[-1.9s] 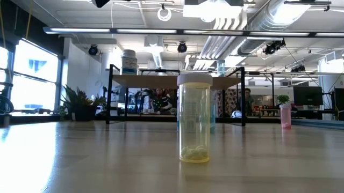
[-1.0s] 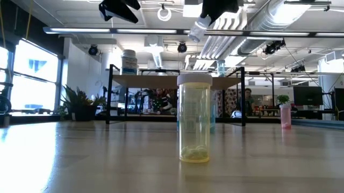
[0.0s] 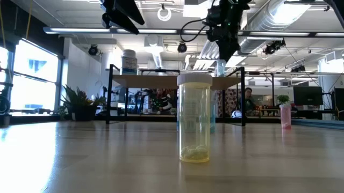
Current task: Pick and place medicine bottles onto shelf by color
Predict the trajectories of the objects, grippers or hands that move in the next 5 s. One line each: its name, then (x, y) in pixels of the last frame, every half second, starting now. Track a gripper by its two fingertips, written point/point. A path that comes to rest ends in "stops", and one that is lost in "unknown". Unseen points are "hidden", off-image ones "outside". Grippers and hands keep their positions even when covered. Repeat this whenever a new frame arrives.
robot's left gripper: (139, 33)/(143, 25) (138, 36)/(143, 29) (138, 36)/(143, 29) (127, 38)/(131, 29) (78, 19)/(73, 1) outside outside outside outside outside outside
robot's right gripper: (221, 63)/(223, 64) (221, 67)/(223, 68) (221, 67)/(223, 68) (217, 53)/(220, 55) (208, 27)/(212, 30) (207, 15)/(211, 21) (206, 10)/(210, 16) stops

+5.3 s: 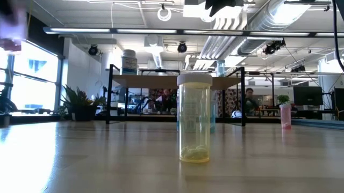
purple pill bottle: (12, 28) (115, 30) (144, 35) (152, 33) (154, 44) (152, 62) (154, 66) (154, 67) stops
robot's left gripper: (14, 27)/(8, 17) (114, 28)/(115, 24) (146, 34)/(148, 31) (150, 28)/(152, 26) (154, 41)/(155, 40) (151, 59)/(152, 58) (154, 64)/(153, 63) (154, 66)/(153, 65) (154, 66)/(152, 66) (157, 56)/(157, 54) (153, 34)/(155, 30)
robot's right gripper: (206, 10)/(210, 16) (208, 14)/(212, 19) (209, 18)/(213, 22) (209, 19)/(214, 23) (209, 20)/(215, 24) (209, 20)/(215, 24) (209, 20)/(215, 24) (209, 20)/(215, 24) (209, 20)/(215, 24) (211, 15)/(216, 20) (216, 9)/(219, 14)

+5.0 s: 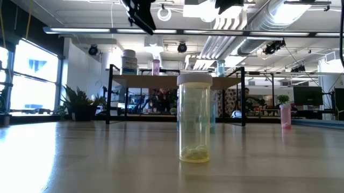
teal pill bottle: (210, 117) (210, 117) (210, 117) (210, 117) (210, 117) (210, 117) (210, 117) (210, 117) (210, 90) (202, 53) (197, 32)
robot's left gripper: (153, 34)/(155, 30) (147, 33)/(150, 27) (145, 33)/(148, 24) (134, 29)/(134, 17) (121, 30)/(119, 16) (121, 31)/(119, 16) (123, 31)/(122, 17) (123, 32)/(123, 18) (123, 31)/(122, 18) (126, 35)/(127, 25) (128, 43)/(131, 35)
robot's right gripper: (216, 9)/(219, 14) (219, 25)/(221, 33) (221, 21)/(222, 32) (220, 41)/(220, 52) (214, 67)/(212, 74) (210, 82)/(210, 87) (209, 100)/(208, 103) (208, 104)/(208, 106) (210, 94)/(210, 98) (197, 35)/(199, 39) (199, 25)/(201, 27)

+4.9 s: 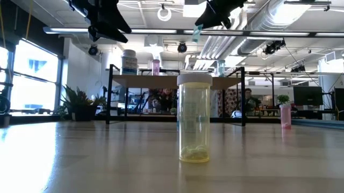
teal pill bottle: (197, 33) (198, 29) (196, 34) (193, 57) (194, 72) stops
robot's left gripper: (128, 41)/(131, 33) (127, 46)/(132, 39) (127, 47)/(132, 41) (127, 48)/(131, 41) (127, 47)/(131, 41) (127, 47)/(131, 41) (131, 42)/(134, 33) (139, 41)/(141, 27) (158, 39)/(158, 22) (181, 58)/(182, 47) (187, 88)/(189, 85)
robot's right gripper: (196, 24)/(198, 27) (201, 24)/(203, 27) (195, 25)/(197, 27) (192, 51)/(193, 53) (192, 67)/(194, 69) (192, 67)/(194, 70) (191, 56)/(194, 60) (192, 43)/(196, 48) (195, 22)/(200, 28) stops

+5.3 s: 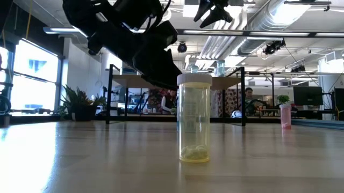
white bottle with blue label: (188, 110) (188, 110) (188, 110) (189, 104) (191, 61) (176, 50) (162, 62) (156, 67) (156, 69) stops
robot's left gripper: (189, 92)/(192, 90) (188, 94)/(192, 92) (188, 94)/(191, 92) (188, 93)/(190, 90) (191, 45)/(195, 40) (172, 37)/(177, 35) (159, 53)/(166, 50) (153, 59)/(160, 58) (155, 63)/(161, 62) (154, 64)/(163, 62) (152, 52)/(162, 50)
robot's right gripper: (195, 21)/(200, 27) (195, 21)/(200, 27) (195, 21)/(200, 27) (197, 17)/(202, 23) (203, 9)/(208, 15) (203, 8)/(208, 14) (207, 13)/(213, 19) (207, 14)/(213, 20) (215, 16)/(222, 22) (221, 15)/(229, 21) (238, 21)/(247, 24)

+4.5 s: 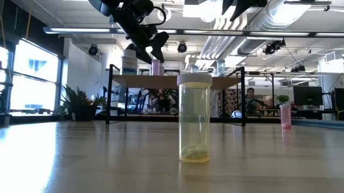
pink pill bottle: (285, 116) (285, 116) (285, 116) (285, 116) (285, 115) (282, 110) (280, 105) (272, 94) (240, 59) (221, 43) (220, 56)
robot's left gripper: (154, 64)/(163, 62) (152, 51)/(162, 48) (148, 28)/(156, 21) (144, 27)/(151, 16) (138, 33)/(145, 22) (138, 33)/(145, 22) (138, 33)/(145, 22) (138, 33)/(144, 23) stops
robot's right gripper: (222, 15)/(230, 21) (239, 22)/(247, 25) (263, 49)/(274, 51) (277, 76)/(289, 78) (279, 97)/(292, 98) (278, 107)/(291, 108) (281, 111)/(288, 112) (266, 85)/(273, 88) (226, 32)/(231, 36) (211, 31)/(214, 34) (207, 56)/(210, 57)

